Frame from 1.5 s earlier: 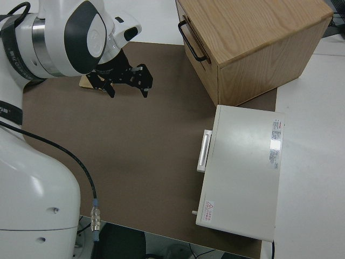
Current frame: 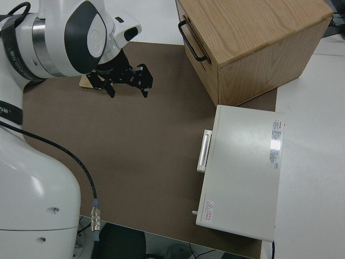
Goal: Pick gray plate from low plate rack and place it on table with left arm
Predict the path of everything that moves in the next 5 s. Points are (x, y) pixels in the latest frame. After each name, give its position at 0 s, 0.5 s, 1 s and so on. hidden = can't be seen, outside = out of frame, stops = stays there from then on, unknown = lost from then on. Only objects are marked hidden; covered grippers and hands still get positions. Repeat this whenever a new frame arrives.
gray plate: hidden hidden hidden hidden hidden hidden (9, 131) (12, 132) (14, 134) stops

